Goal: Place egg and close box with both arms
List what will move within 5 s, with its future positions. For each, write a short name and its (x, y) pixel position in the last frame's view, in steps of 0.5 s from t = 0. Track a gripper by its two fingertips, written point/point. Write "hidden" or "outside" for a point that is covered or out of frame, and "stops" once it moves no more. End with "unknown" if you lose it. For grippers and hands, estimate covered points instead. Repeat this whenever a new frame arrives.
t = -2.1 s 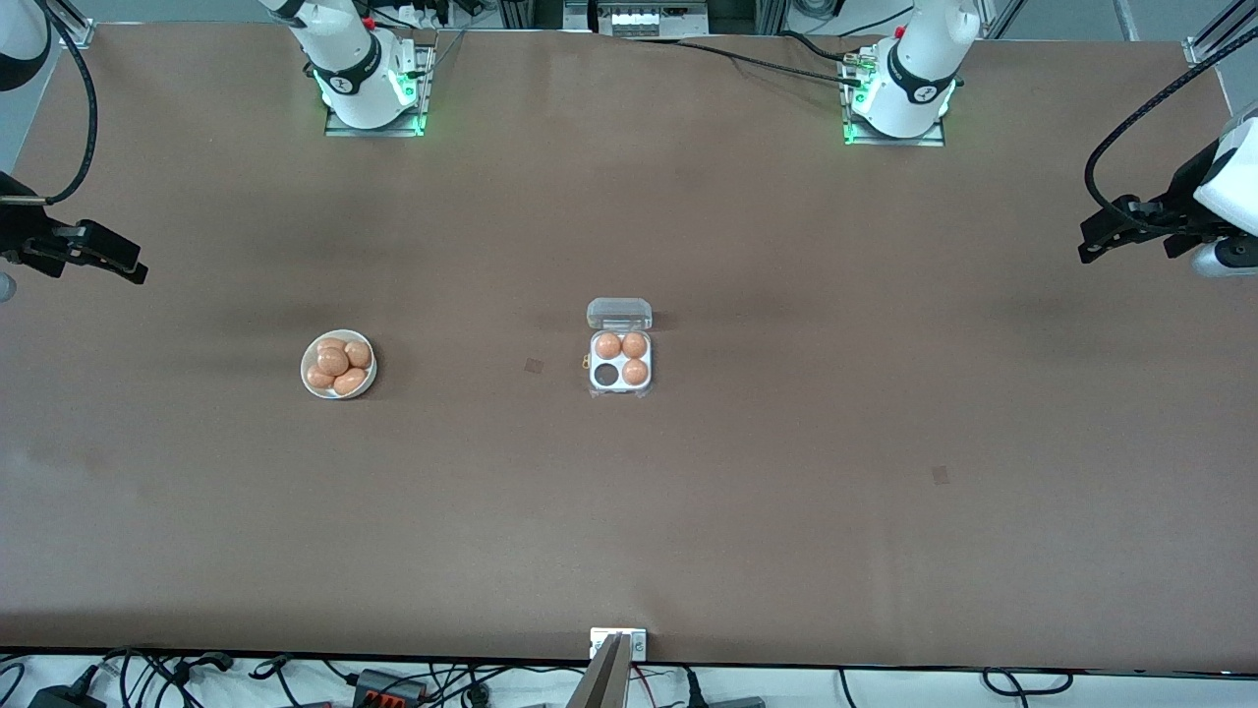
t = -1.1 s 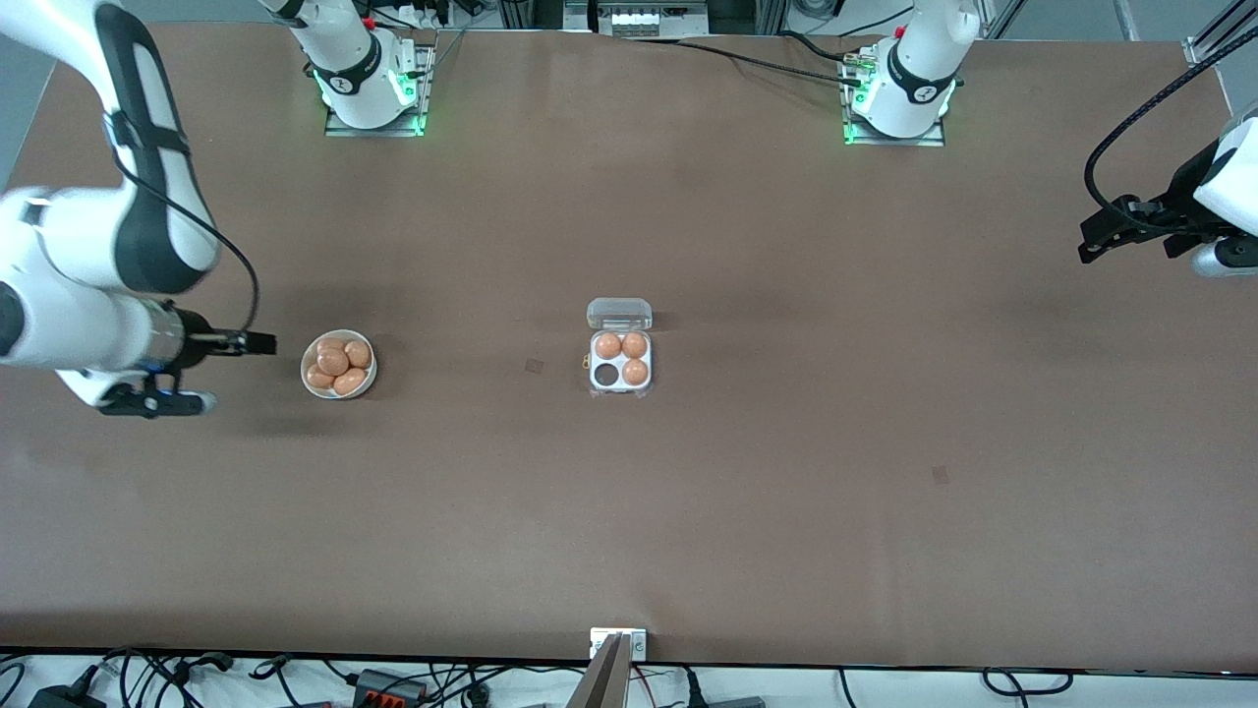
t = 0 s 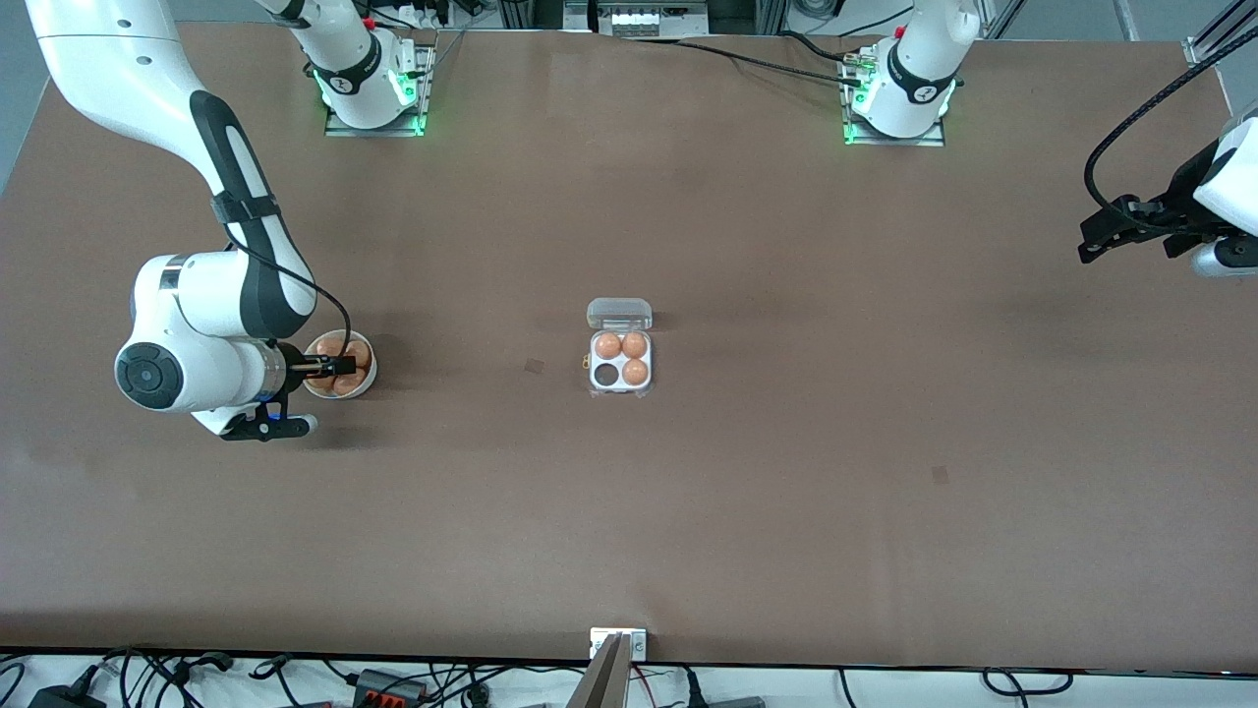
brown egg: (332, 362) (332, 362) (332, 362) (404, 370) (480, 379) (551, 387) (574, 380) (597, 374) stops
robot's right gripper: (294, 367)/(347, 365) (300, 364)/(351, 362) (317, 361)/(342, 360) (334, 383)/(360, 380) (439, 401)/(466, 395) (538, 382)/(565, 378) (575, 370)/(601, 368) (588, 370)/(613, 368) (578, 370)/(621, 367) (471, 385)/(531, 386) (275, 381)/(342, 383)

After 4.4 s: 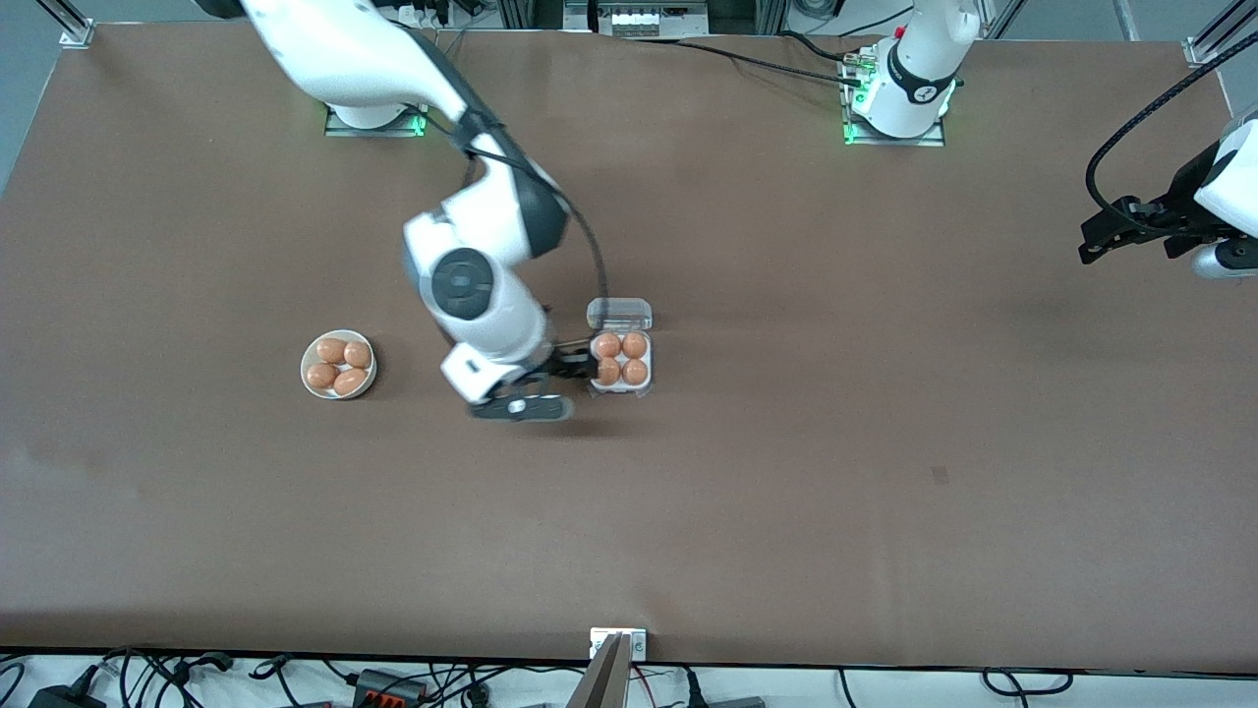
clear plastic egg box lid: (619, 313) (619, 313) (619, 313) (619, 313) (619, 313) (619, 313) (619, 313) (619, 313) (619, 346) stops
robot's left gripper: (1085, 256)/(1165, 252) (1079, 258)/(1158, 253) (1051, 265)/(1128, 265) (1040, 268)/(1112, 271) (926, 258)/(941, 261) (783, 242)/(784, 242) (655, 249)/(655, 249) (632, 287)/(633, 287) (629, 342)/(629, 342) (675, 313)/(675, 313) (778, 296)/(779, 297)
robot's right gripper: (526, 378)/(583, 378) (313, 386)/(379, 388) (210, 379)/(275, 387) (76, 351)/(146, 362) (58, 306)/(131, 315) (83, 277)/(153, 285) (77, 274)/(148, 282) (61, 272)/(134, 279) (64, 268)/(136, 275) (74, 265)/(146, 271) (79, 262)/(151, 267)

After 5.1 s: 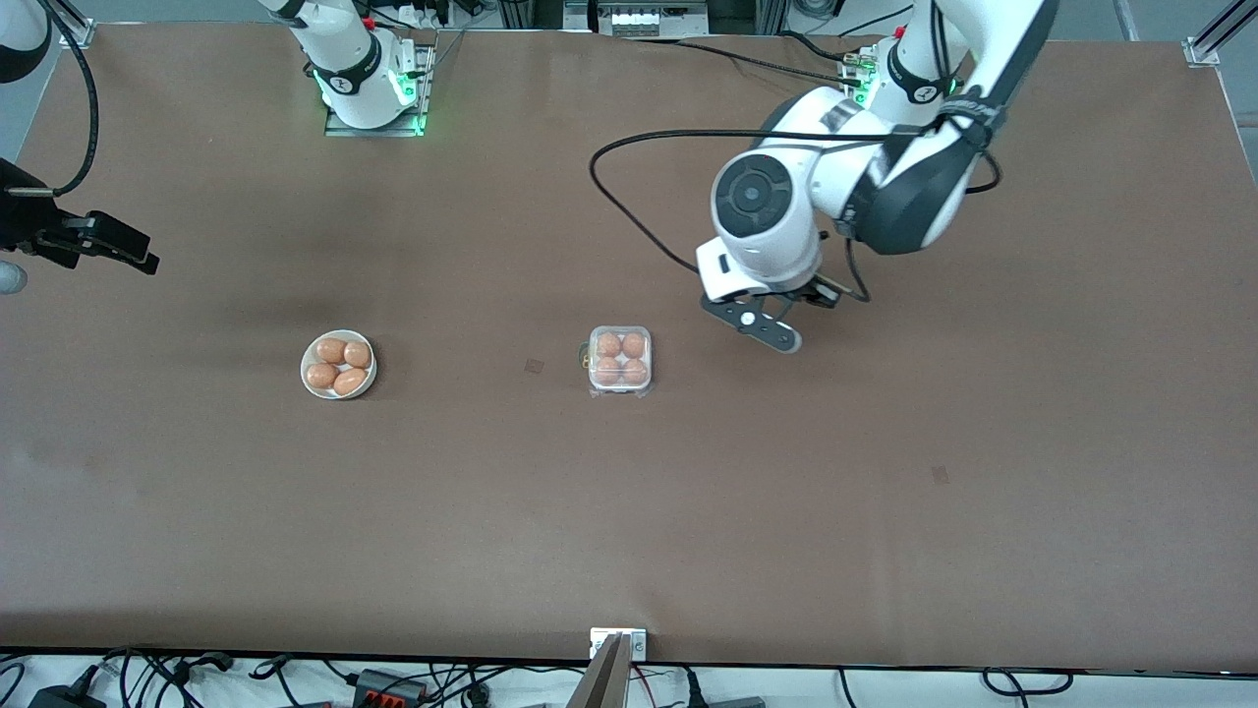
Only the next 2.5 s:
robot's left gripper: (796, 293)/(799, 294) (889, 287)/(937, 308) (1012, 266)/(1093, 285) (1076, 243)/(1160, 243) (1041, 257)/(1121, 254) (1036, 251)/(1116, 248)

